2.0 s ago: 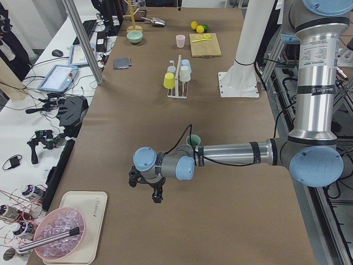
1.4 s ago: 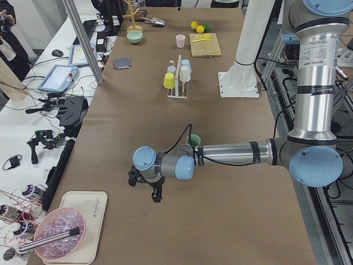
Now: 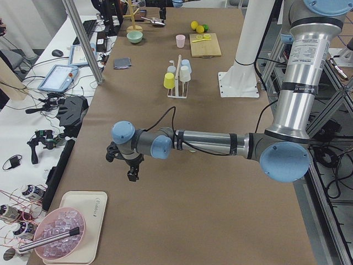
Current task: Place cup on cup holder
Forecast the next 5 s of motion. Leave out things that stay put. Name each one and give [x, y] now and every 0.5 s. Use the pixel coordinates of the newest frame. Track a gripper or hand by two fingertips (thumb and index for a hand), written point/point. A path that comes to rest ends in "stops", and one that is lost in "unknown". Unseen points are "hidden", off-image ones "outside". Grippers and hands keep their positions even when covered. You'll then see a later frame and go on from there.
hand on the left: outside outside outside outside [46, 26]/[44, 30] [53, 40]/[53, 44] [58, 50]/[60, 54] stops
robot's left gripper: [137, 178]/[142, 161] [117, 162]/[122, 147] [111, 148]/[115, 134] [124, 143]/[125, 131] [136, 140]/[138, 128] [144, 139]/[149, 128] [152, 140]/[159, 129] [163, 139]/[170, 129] [171, 142]/[178, 133] [175, 145]/[183, 136] [179, 142]/[187, 134]
robot's right gripper: [163, 24]/[165, 20] [161, 31]/[162, 27] [161, 34]/[163, 30] [164, 37]/[166, 31] [167, 37]/[169, 32] [169, 42]/[171, 37] [169, 44]/[171, 39] [171, 44]/[172, 39] [174, 45]/[175, 40] [177, 46]/[178, 41] [180, 46]/[180, 41]

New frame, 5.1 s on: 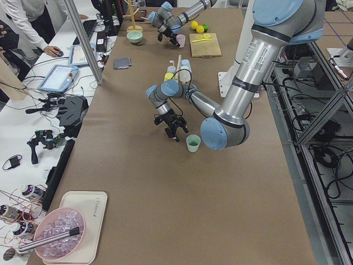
green cup: [193, 144] [193, 144] [193, 144] [194, 143] [195, 143] [196, 142] [192, 140] [188, 138] [176, 133] [160, 127] [144, 121]
pink cup: [180, 41] [180, 41] [180, 41] [179, 40] [177, 39] [176, 37] [172, 33] [169, 29] [166, 25] [165, 20] [163, 15]
robot's left gripper: [179, 142]/[187, 134] [183, 143]/[191, 135] [185, 146]/[194, 138] [188, 149]/[196, 140] [190, 150]/[198, 141] [193, 150]/[199, 143] [192, 148]/[198, 141] [187, 146]/[193, 139] [172, 142]/[177, 134] [153, 137]/[158, 130] [137, 130]/[141, 122]
robot's right gripper: [180, 46]/[180, 41] [180, 47]/[181, 42] [181, 47]/[182, 42] [182, 47]/[182, 43] [181, 47]/[182, 43] [176, 43]/[177, 40] [168, 35]/[169, 33] [167, 33]/[167, 32] [165, 29]/[166, 31] [164, 21]/[164, 25] [162, 14]/[160, 22]

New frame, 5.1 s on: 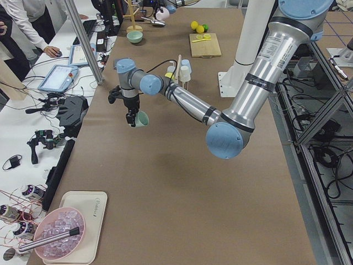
green cup: [140, 119] [126, 103] [125, 84] [125, 64] [131, 50] [150, 49] [167, 48] [172, 54] [176, 60] [178, 63] [178, 64]
pink cup: [162, 14] [160, 14] [159, 16] [159, 19] [159, 23] [161, 29] [163, 35] [165, 40] [168, 44] [171, 49] [172, 50]
robot's left gripper: [134, 127]/[137, 119] [120, 110]/[123, 101] [111, 88]/[114, 78] [114, 67]/[118, 56] [125, 54]/[130, 43] [145, 52]/[151, 41] [162, 51]/[168, 42] [170, 58]/[175, 48] [172, 65]/[177, 55] [173, 68]/[178, 58] [174, 68]/[178, 59]
robot's right gripper: [162, 13]/[159, 21] [162, 10]/[157, 18] [159, 7]/[152, 14] [159, 10]/[151, 16] [162, 18]/[154, 24] [165, 27]/[157, 33] [167, 31]/[158, 36] [169, 34]/[160, 37] [173, 41]/[164, 44] [176, 45]/[168, 48] [177, 47]/[168, 49]

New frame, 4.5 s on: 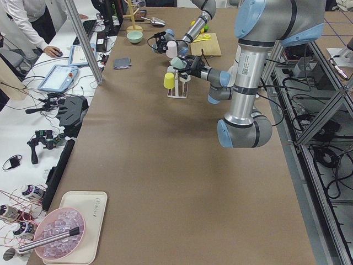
green cup: [178, 63] [178, 64] [179, 65] [178, 67] [178, 70] [179, 72] [181, 78] [183, 84] stops
pink cup: [172, 49] [172, 50] [172, 53] [170, 61] [170, 64] stops
robot's left gripper: [173, 68]/[178, 58] [174, 68]/[178, 59] [174, 69]/[178, 60] [173, 72]/[178, 63] [173, 74]/[177, 65] [173, 75]/[177, 66] [173, 78]/[178, 65] [169, 74]/[175, 61] [159, 74]/[165, 62] [146, 94]/[153, 85] [133, 111]/[141, 102]
robot's right gripper: [176, 45]/[168, 48] [177, 47]/[168, 49] [177, 47]/[168, 50] [177, 45]/[165, 49] [171, 38]/[159, 42] [164, 29]/[153, 34] [160, 22]/[150, 31] [159, 23]/[152, 34] [159, 22]/[153, 33] [169, 19]/[165, 30] [181, 18]/[179, 27]

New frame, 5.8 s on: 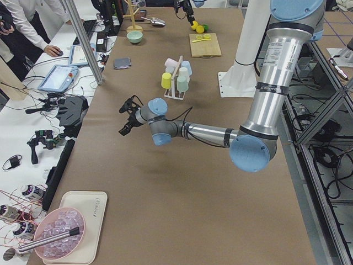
robot's left gripper: [120, 133]/[128, 122] [118, 147]/[125, 134] [117, 158]/[125, 143] [128, 167]/[135, 151] [145, 177]/[150, 160] [153, 186]/[157, 169] [155, 187]/[158, 169] [157, 188]/[159, 170] [160, 192]/[162, 174] [163, 196]/[164, 178] [163, 203]/[163, 184]
robot's right gripper: [194, 21]/[193, 26] [195, 20]/[195, 22] [194, 20]/[195, 18] [190, 19]/[190, 14] [185, 17]/[184, 12] [184, 15]/[185, 10] [182, 12]/[183, 7] stops

